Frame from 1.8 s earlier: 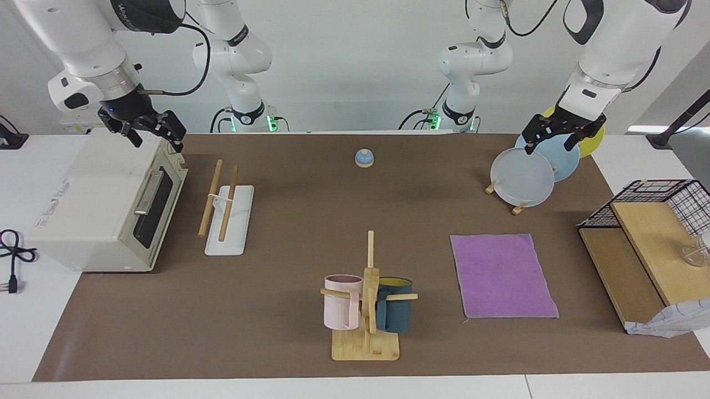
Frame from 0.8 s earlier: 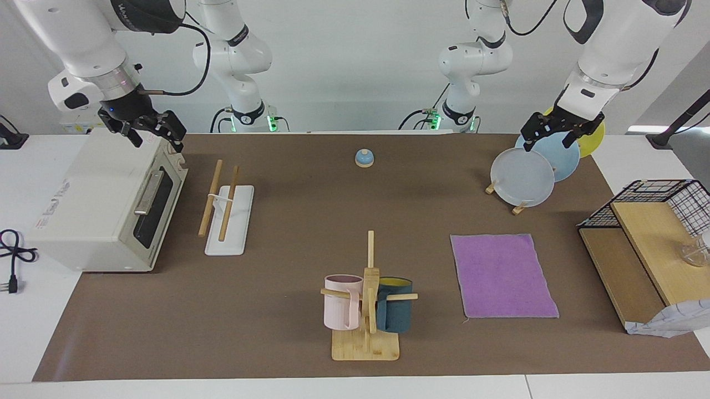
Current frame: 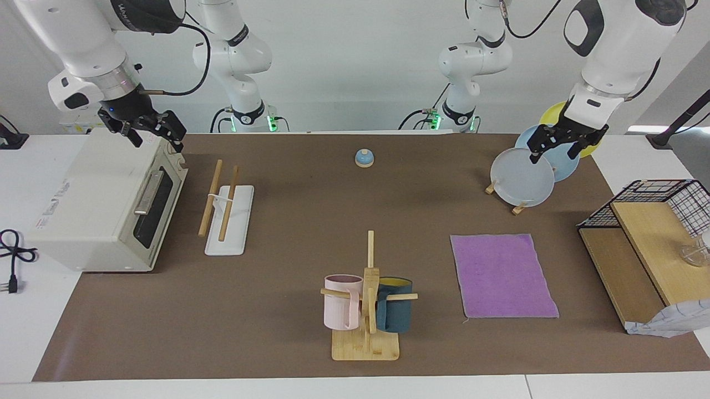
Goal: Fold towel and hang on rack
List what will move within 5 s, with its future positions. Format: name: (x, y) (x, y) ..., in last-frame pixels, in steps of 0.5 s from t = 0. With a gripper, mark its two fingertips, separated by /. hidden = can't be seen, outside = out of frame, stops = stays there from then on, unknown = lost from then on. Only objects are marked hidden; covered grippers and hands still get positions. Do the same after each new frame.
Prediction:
purple and grey towel: (503, 275) (503, 275) (503, 275) (503, 275) (503, 275) (503, 275) (503, 275) (503, 275) (492, 274) (479, 271) (475, 271)
robot's left gripper: (536, 169)/(570, 164) (524, 227)/(549, 221) (526, 247)/(542, 240) (526, 248)/(537, 242) (525, 246)/(533, 242) (526, 245)/(535, 241) (526, 244)/(530, 242) (529, 243)/(529, 243) (507, 235)/(507, 235) (449, 237)/(449, 237) (444, 239)/(458, 238)

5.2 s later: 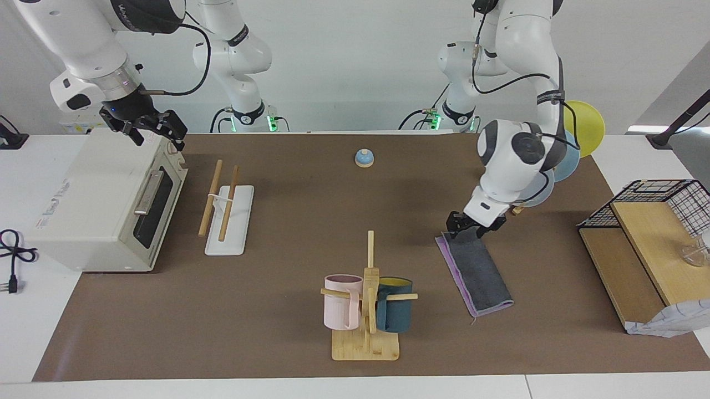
purple and grey towel: (475, 272) (475, 272) (475, 272) (475, 272) (477, 270) (488, 254) (476, 214) (442, 183) (412, 167) (404, 167) (403, 168)
robot's left gripper: (454, 237)/(477, 237) (477, 241)/(501, 243) (469, 247)/(488, 249) (473, 250)/(478, 250) (478, 251)/(478, 251) (489, 235)/(489, 235) (482, 210)/(483, 210) (453, 175)/(453, 175) (423, 156)/(423, 155) (413, 156)/(413, 155) (413, 156)/(413, 156)
robot's right gripper: (142, 143)/(180, 148) (143, 141)/(181, 146) (146, 142)/(183, 146) (146, 142)/(184, 146) (151, 142)/(188, 145) (184, 142)/(213, 148) (253, 147)/(261, 162) (336, 141)/(334, 160) (386, 148)/(385, 168) (394, 158)/(394, 178) (397, 166)/(399, 178)

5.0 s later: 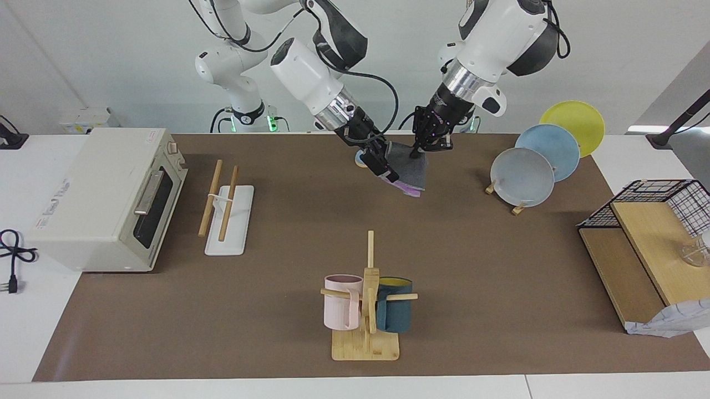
purple and grey towel: (403, 168) (403, 170) (383, 177) (309, 200) (237, 203) (225, 197) (216, 195) (221, 195) stops
robot's left gripper: (413, 156)/(413, 156) (413, 156)/(413, 156) (422, 165)/(413, 150) (464, 180)/(455, 156) (503, 182)/(513, 166) (517, 170)/(547, 161) (520, 148)/(558, 142) (515, 156)/(550, 153) stops
robot's right gripper: (397, 165)/(399, 178) (399, 173)/(399, 173) (386, 175)/(387, 176) (311, 192)/(312, 192) (227, 187)/(228, 187) (198, 183)/(198, 183) (179, 187)/(180, 187) (170, 185)/(189, 185) (159, 169)/(194, 168) (133, 145)/(173, 144) (134, 146)/(173, 146)

